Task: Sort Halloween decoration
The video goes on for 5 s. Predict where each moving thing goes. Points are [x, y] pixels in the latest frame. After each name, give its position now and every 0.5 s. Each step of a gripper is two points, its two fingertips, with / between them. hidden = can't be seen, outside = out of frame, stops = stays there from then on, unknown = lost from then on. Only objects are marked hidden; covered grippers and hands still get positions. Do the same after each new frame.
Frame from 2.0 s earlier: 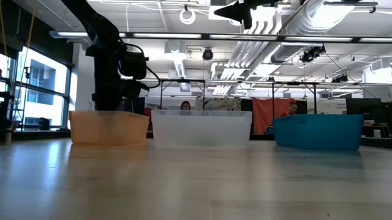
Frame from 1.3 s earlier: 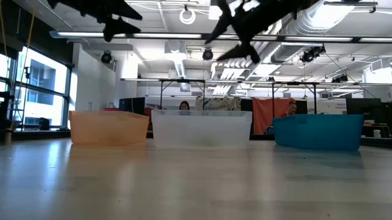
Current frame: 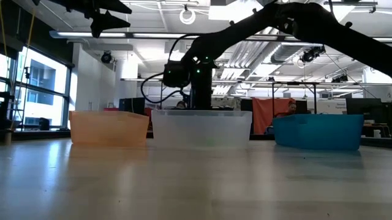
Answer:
robot's left gripper: [130, 25]/[131, 14] [129, 24]/[130, 12] [129, 23]/[130, 12] [129, 24]/[130, 12] [128, 25]/[130, 14] [128, 25]/[130, 14] [127, 23]/[129, 12] [127, 22]/[129, 11] [152, 6]/outside outside [190, 1]/outside
robot's right gripper: [197, 140]/[205, 139] [207, 140]/[207, 140] [207, 114]/[207, 114] [217, 118]/[217, 118] [213, 132]/[222, 133] [219, 140]/[223, 139] [227, 129]/[227, 129] [239, 100]/[239, 100] [252, 29]/[252, 29] outside outside

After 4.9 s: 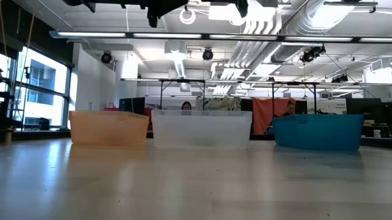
robot's left gripper: [188, 0]/outside outside outside outside [177, 19]/[177, 19] [129, 70]/[129, 70] [127, 115]/[127, 115] [127, 136]/[127, 136] [127, 137]/[125, 137] [127, 116]/[122, 112] [154, 44]/[154, 33]
robot's right gripper: outside [198, 2]/[198, 2] [198, 0]/[198, 0] [198, 1]/[198, 1] [219, 6]/[222, 17] [243, 20]/[249, 32] [242, 26]/[250, 36] [242, 25]/[250, 36] [241, 25]/[250, 36] [241, 24]/[250, 36] [234, 19]/[242, 31]

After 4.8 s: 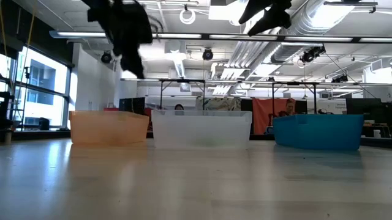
robot's left gripper: [142, 81]/[141, 73] [155, 7]/outside [155, 7]/outside [155, 8]/outside [154, 12]/outside [154, 11]/outside [153, 18]/[155, 7] [152, 22]/[154, 9] stops
robot's right gripper: [241, 25]/[249, 36] [225, 1]/[229, 17] [219, 15]/[226, 31] [196, 103]/[211, 109] [186, 129]/[202, 132] [199, 137]/[205, 138] [192, 125]/[197, 126] [193, 133]/[194, 133] [195, 138]/[196, 138] [189, 123]/[189, 123] [173, 126]/[173, 126]

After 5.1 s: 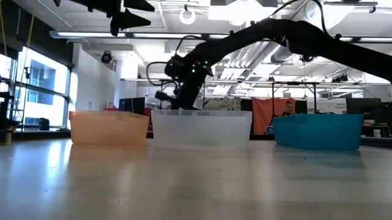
robot's left gripper: [151, 23]/[154, 11] [149, 37]/[152, 26] [170, 76]/[174, 70] [193, 119]/[194, 119] [185, 133]/[185, 133] [183, 138]/[183, 138] [169, 144]/[169, 144] [167, 134]/[167, 134] [170, 126]/[171, 126] [174, 130]/[172, 129] [176, 134]/[171, 134]
robot's right gripper: [173, 128]/[173, 128] [207, 93]/[207, 93] [250, 76]/[250, 76] [257, 81]/[257, 81] [251, 76]/[251, 76] stops

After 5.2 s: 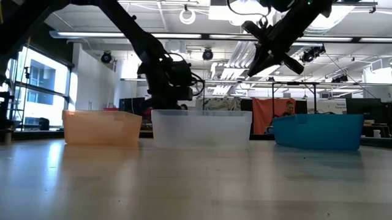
robot's left gripper: [176, 137]/[171, 137] [173, 141]/[172, 141] [175, 120]/[175, 120] [179, 37]/[179, 37] [161, 5]/[161, 5] [138, 28]/[138, 28] [106, 101]/[106, 101] [98, 134]/[98, 134] [100, 125]/[99, 124] [150, 52]/[150, 49] outside
robot's right gripper: [249, 76]/[249, 76] [249, 76]/[249, 76] [249, 76]/[249, 76] [228, 50]/[228, 50] [216, 6]/[216, 6] [216, 7]/[216, 7] [216, 16]/[216, 16] [216, 19]/[216, 19] [217, 20]/[217, 20] [229, 12]/[229, 12] outside

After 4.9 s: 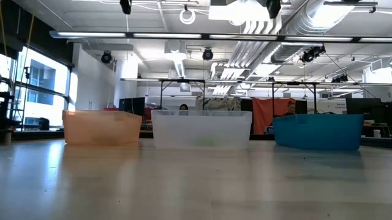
robot's left gripper: outside outside outside [99, 1]/[99, 1] [99, 19]/[99, 19] [98, 29]/[98, 29] [98, 29]/[98, 29] [98, 29]/[98, 29] [94, 25]/[94, 25] [93, 25]/[93, 25] [94, 28]/[94, 28]
robot's right gripper: outside outside outside outside outside outside [308, 30]/[308, 30] [302, 80]/[302, 80] [305, 61]/[305, 61] [313, 44]/[313, 44] [312, 51]/[312, 51]

